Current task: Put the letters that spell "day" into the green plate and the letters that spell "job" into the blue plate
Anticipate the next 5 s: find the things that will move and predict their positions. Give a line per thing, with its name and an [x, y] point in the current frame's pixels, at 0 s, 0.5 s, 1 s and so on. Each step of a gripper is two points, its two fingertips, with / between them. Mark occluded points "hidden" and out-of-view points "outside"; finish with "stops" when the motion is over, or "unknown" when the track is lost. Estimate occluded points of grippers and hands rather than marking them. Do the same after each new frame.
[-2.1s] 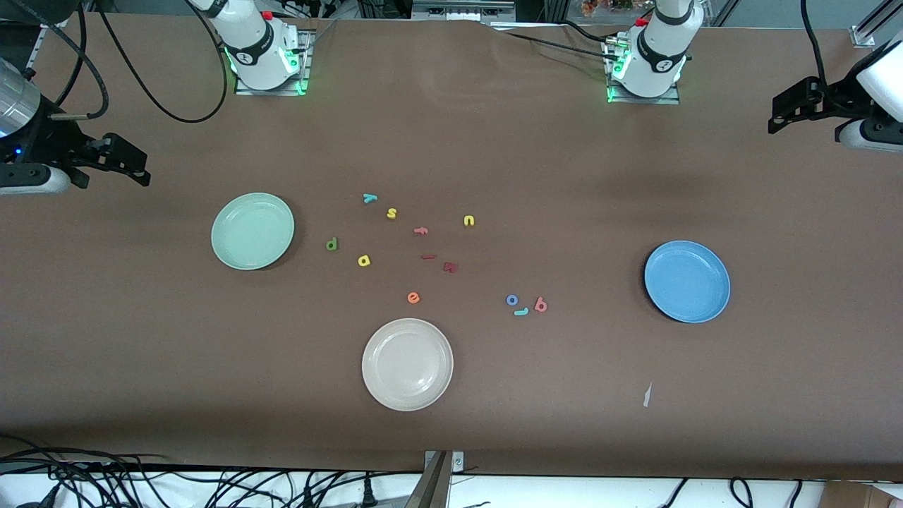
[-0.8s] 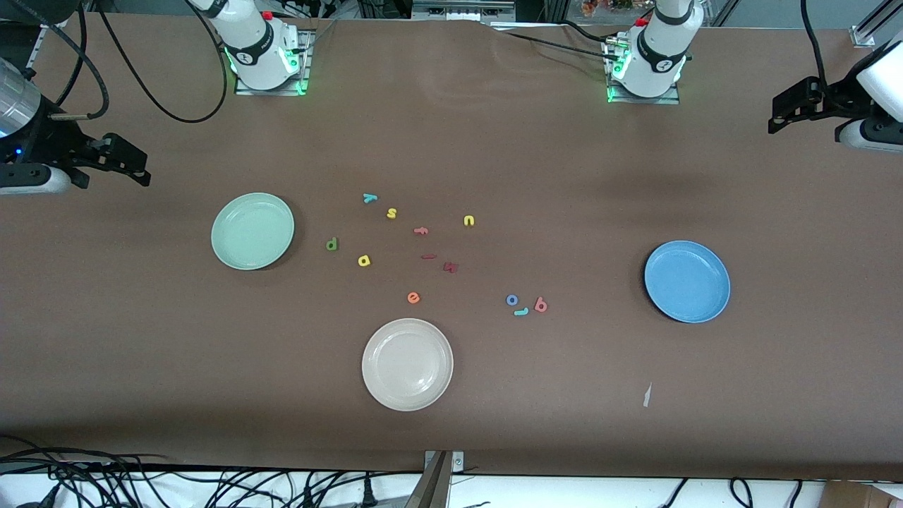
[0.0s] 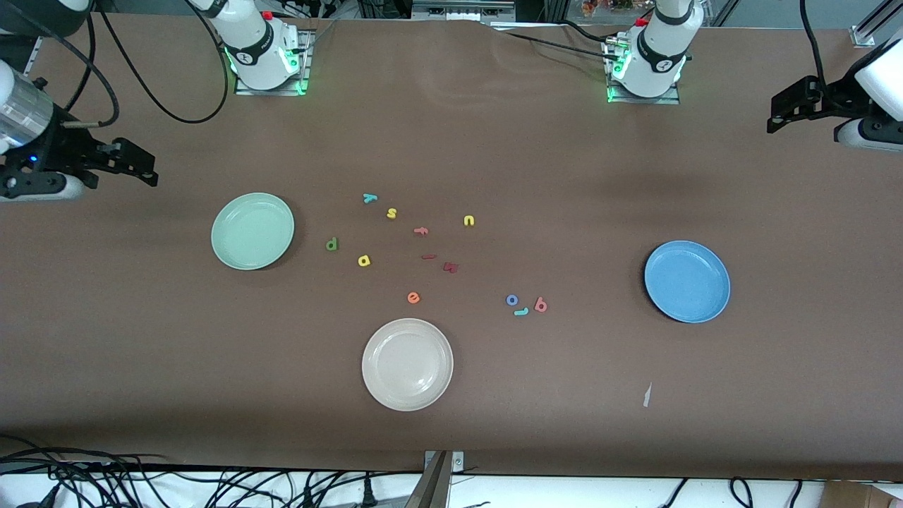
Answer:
green letter d: [332, 244] [332, 244] [332, 244] [332, 244] [332, 244] [332, 244] [332, 244] hidden hidden hidden [260, 243]
robot's left gripper: [771, 126]/[832, 134] [769, 126]/[830, 134] [768, 126]/[830, 136] [706, 161]/[762, 176] [626, 207]/[671, 224] [570, 237]/[606, 254] [538, 263]/[573, 278] [520, 279]/[554, 293] [523, 296]/[557, 310] [527, 301]/[553, 311] [532, 306]/[543, 311]
robot's right gripper: [99, 183]/[154, 181] [171, 200]/[218, 195] [263, 230]/[304, 229] [299, 240]/[334, 242] [316, 248]/[339, 249] [325, 250]/[335, 250] [317, 252]/[327, 253] [252, 249]/[263, 249] [240, 242]/[272, 242] [306, 246]/[344, 249] [347, 264]/[383, 264]

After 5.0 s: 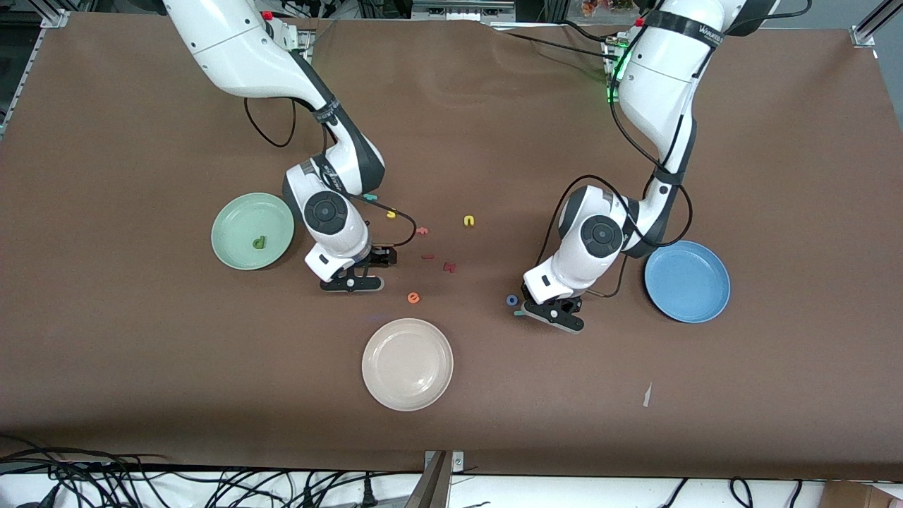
yellow letter a: hidden hidden [333, 271] [300, 241] [269, 214] stops
teal letter y: [370, 198] [370, 198] [370, 198] [370, 198] [370, 198] [370, 198] [370, 198] [370, 198] [370, 198] [368, 202] [340, 215]
robot's left gripper: [533, 307]/[543, 311] [591, 301]/[603, 307] [658, 282]/[668, 289] [636, 275]/[661, 293] [544, 280]/[565, 298] [511, 296]/[531, 315] [517, 305]/[535, 324] [515, 306]/[533, 324] [515, 311]/[521, 318] [536, 322]/[540, 325] [624, 292]/[628, 295]
robot's right gripper: [348, 265]/[384, 264] [354, 262]/[379, 262] [355, 263]/[366, 263] [283, 250]/[295, 249] [257, 213]/[268, 212] [257, 207]/[290, 208] [322, 192]/[350, 206] [362, 190]/[379, 207] [365, 193]/[378, 207] [371, 200]/[375, 205] [348, 210]/[352, 214]

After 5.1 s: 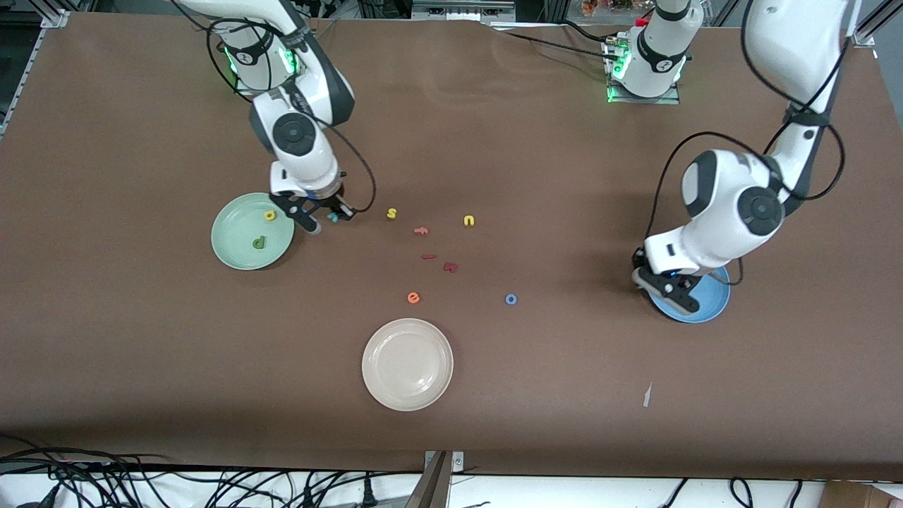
teal letter y: [333, 217] [277, 230] [254, 230] [250, 225] stops
robot's left gripper: [640, 282]/[644, 285] [685, 270]/[695, 278] [647, 267]/[668, 286] [547, 261]/[572, 276] [497, 276]/[522, 287] [499, 296]/[524, 305] [497, 297]/[519, 306] [504, 301]/[516, 306] [524, 309]/[534, 313] [622, 283]/[632, 289] [684, 253]/[695, 260]
robot's right gripper: [335, 211]/[340, 215] [265, 222]/[270, 225] [241, 223]/[268, 233] [210, 219]/[256, 226] [133, 190]/[188, 191] [116, 196]/[172, 196] [92, 166]/[148, 168] [97, 186]/[152, 187] stops

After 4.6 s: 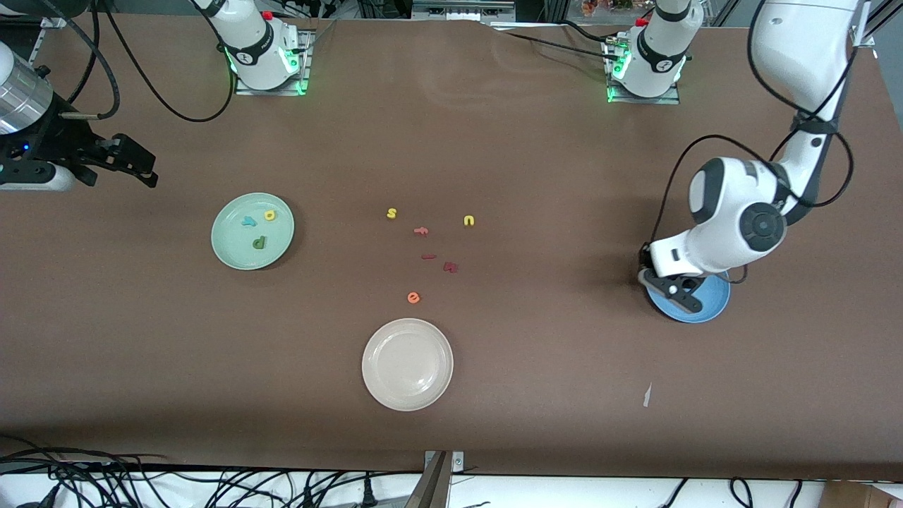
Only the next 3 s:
robot's left gripper: [645, 270]/[654, 277] [685, 249]/[701, 260] [679, 234]/[711, 256] [716, 204]/[757, 230] [751, 143]/[804, 169] [740, 122]/[803, 134] [761, 152]/[824, 163]

